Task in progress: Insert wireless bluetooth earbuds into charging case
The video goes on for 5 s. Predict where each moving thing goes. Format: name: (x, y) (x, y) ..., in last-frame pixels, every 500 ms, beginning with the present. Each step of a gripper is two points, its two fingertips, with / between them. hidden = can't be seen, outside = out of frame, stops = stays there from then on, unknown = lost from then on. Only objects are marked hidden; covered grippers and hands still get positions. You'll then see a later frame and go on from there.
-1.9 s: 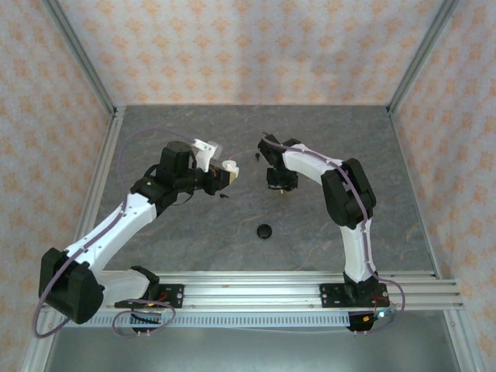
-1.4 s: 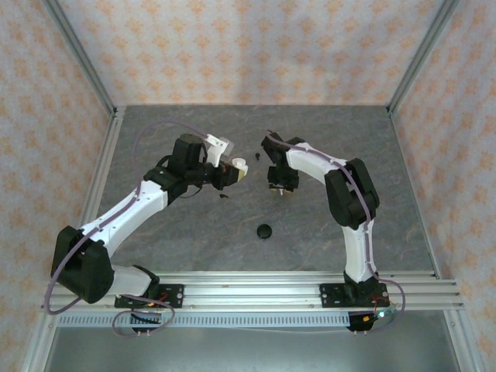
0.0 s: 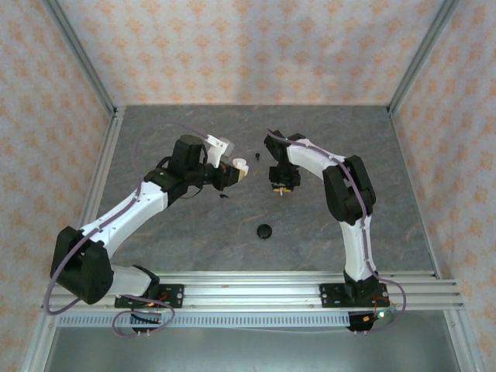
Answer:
white charging case: (239, 167) (241, 165) (241, 166) (239, 168) (237, 170) (234, 172) (230, 174) (230, 171) (237, 160) (247, 149) (249, 143)
white earbud: (281, 191) (281, 192) (281, 192) (281, 191) (281, 191) (281, 192) (282, 192) (282, 180) (275, 158) (270, 131) (262, 125)
robot's left gripper: (241, 171)/(243, 173) (242, 170)/(244, 171) (241, 170)/(244, 171) (240, 174)/(242, 175) (238, 174)/(240, 175) (233, 177)/(235, 179) (230, 181)/(232, 182) (230, 177)/(233, 179) (239, 162)/(241, 164) (249, 152)/(251, 154) (253, 148)/(256, 150)
robot's right gripper: (277, 191)/(282, 191) (278, 192)/(281, 192) (275, 189)/(281, 189) (275, 193)/(283, 192) (276, 193)/(283, 192) (276, 191)/(282, 190) (279, 192)/(280, 192) (280, 180)/(280, 180) (272, 153)/(272, 153) (269, 122)/(270, 122) (262, 116)/(262, 116)

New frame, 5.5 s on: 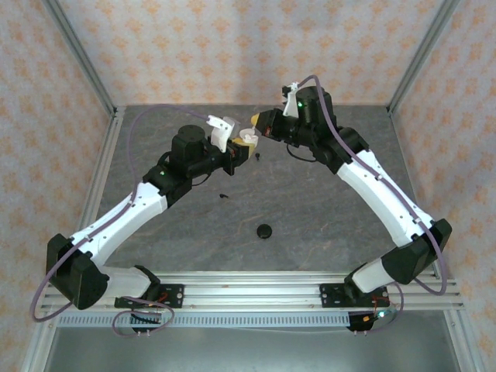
white charging case: (249, 139) (249, 139) (249, 139) (249, 141) (249, 142) (249, 142) (249, 141) (256, 139) (267, 138) (271, 140) (271, 142)
white earbud: (253, 126) (253, 130) (252, 134) (251, 137) (251, 139) (251, 140) (252, 139) (260, 138) (271, 137) (275, 138) (275, 140)
robot's left gripper: (250, 143)/(253, 145) (250, 143)/(252, 145) (250, 143)/(252, 145) (251, 145)/(253, 147) (250, 146)/(253, 148) (250, 146)/(253, 148) (250, 145)/(253, 147) (257, 144)/(259, 146) (269, 142)/(271, 145) (271, 144)/(273, 146) (271, 146)/(272, 148)
robot's right gripper: (253, 123)/(254, 123) (252, 128)/(252, 128) (252, 132)/(252, 132) (253, 135)/(254, 135) (251, 137)/(251, 137) (248, 138)/(252, 137) (248, 137)/(254, 136) (267, 121)/(273, 122) (270, 120)/(271, 121) (267, 125)/(267, 125) (269, 128)/(270, 128)

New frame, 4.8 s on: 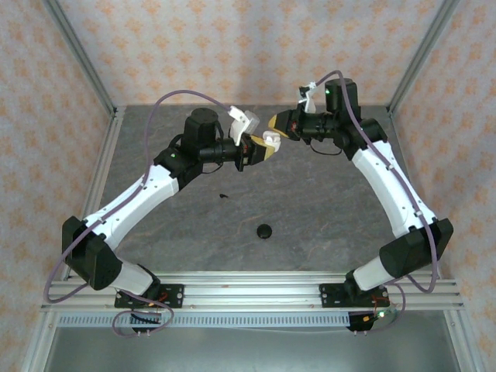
white charging case: (272, 141) (272, 141) (273, 140) (273, 141) (229, 144) (201, 172) (192, 172) (187, 172) hidden (187, 172) (187, 172)
robot's left gripper: (271, 146)/(273, 148) (270, 145)/(272, 147) (273, 144)/(275, 146) (271, 143)/(273, 145) (229, 146)/(232, 147) (202, 173)/(204, 173) (192, 172)/(199, 173) (184, 163)/(195, 165) (180, 179)/(192, 180) (208, 229)/(220, 232) (211, 228)/(224, 228)
robot's right gripper: (268, 127)/(268, 127) (271, 134)/(271, 134) (272, 144)/(272, 144) (282, 131)/(282, 132) (284, 150)/(287, 151) (271, 173)/(277, 176) (272, 190)/(282, 192) (275, 196)/(286, 197) (268, 218)/(281, 216) (260, 230)/(275, 227) (261, 235)/(279, 227)

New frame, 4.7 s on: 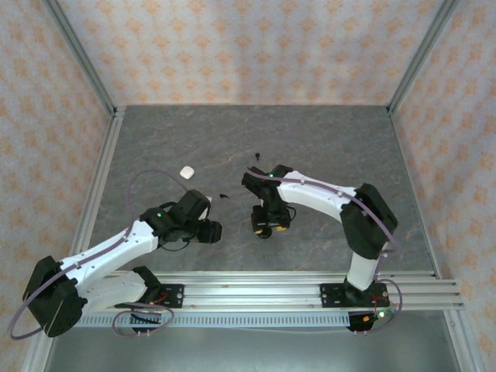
round black charging case: (264, 231) (264, 231) (264, 230) (263, 218) (262, 206) (259, 194) (256, 182) (257, 176) (246, 167) (244, 169) (248, 175)
robot's left gripper: (208, 231)/(220, 233) (216, 224)/(228, 225) (218, 223)/(231, 223) (217, 215)/(229, 216) (224, 190)/(236, 193) (236, 179)/(247, 184) (250, 177)/(258, 180) (259, 176)/(261, 177) (249, 169)/(251, 170) (241, 169)/(242, 171) (249, 180)/(249, 182)
robot's right gripper: (259, 234)/(274, 229) (258, 235)/(276, 228) (255, 237)/(272, 232) (259, 235)/(270, 233) (254, 201)/(264, 204) (248, 180)/(257, 186) (247, 176)/(255, 183) (251, 173)/(259, 181) (262, 154)/(275, 164) (262, 160)/(273, 155) (253, 181)/(259, 174)

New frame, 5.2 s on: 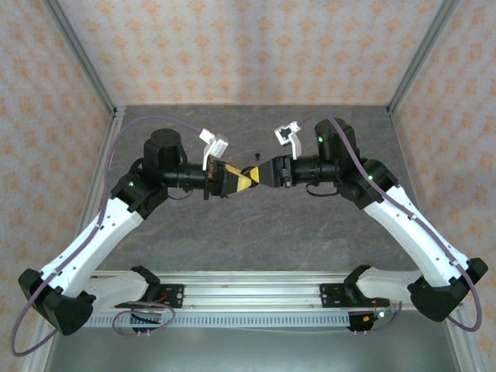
round black charging case: (249, 177) (250, 178) (250, 175) (253, 159) (254, 153) (252, 154) (251, 154) (252, 157) (248, 164) (244, 170) (242, 174)
robot's left gripper: (249, 180)/(250, 182) (248, 183)/(249, 184) (246, 170)/(249, 176) (234, 151)/(239, 155) (245, 151)/(248, 153) (249, 154)/(253, 155) (250, 156)/(254, 158) (251, 159)/(253, 160) (247, 166)/(248, 166) (241, 175)/(241, 175) (240, 177)/(240, 177)
robot's right gripper: (252, 178)/(257, 172) (251, 177)/(253, 174) (252, 173)/(253, 172) (259, 156)/(261, 155) (256, 151)/(259, 150) (255, 152)/(257, 151) (254, 153)/(256, 152) (256, 154)/(258, 154) (253, 159)/(257, 158) (252, 167)/(259, 166) (245, 166)/(251, 162)

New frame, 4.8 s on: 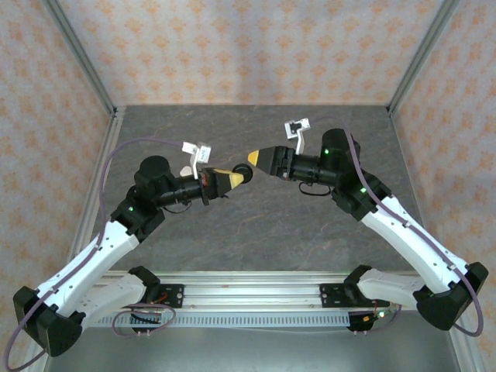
round black charging case: (242, 174) (241, 176) (240, 177) (232, 173) (213, 183) (193, 198) (194, 208) (193, 208) (191, 210) (187, 212) (187, 212)
robot's left gripper: (240, 177)/(240, 177) (237, 177)/(237, 178) (237, 181)/(237, 181) (231, 177)/(231, 177) (210, 187)/(210, 187) (190, 203)/(190, 204) (191, 213)/(192, 213) (191, 213)/(191, 213) (188, 214)/(188, 214) stops
robot's right gripper: (249, 163)/(256, 160) (240, 172)/(247, 168) (242, 169)/(249, 166) (248, 166)/(256, 167) (250, 165)/(262, 169) (228, 192)/(238, 192) (221, 191)/(228, 189) (216, 196)/(224, 192) (215, 197)/(225, 193) (219, 198)/(231, 195) (218, 198)/(229, 196)

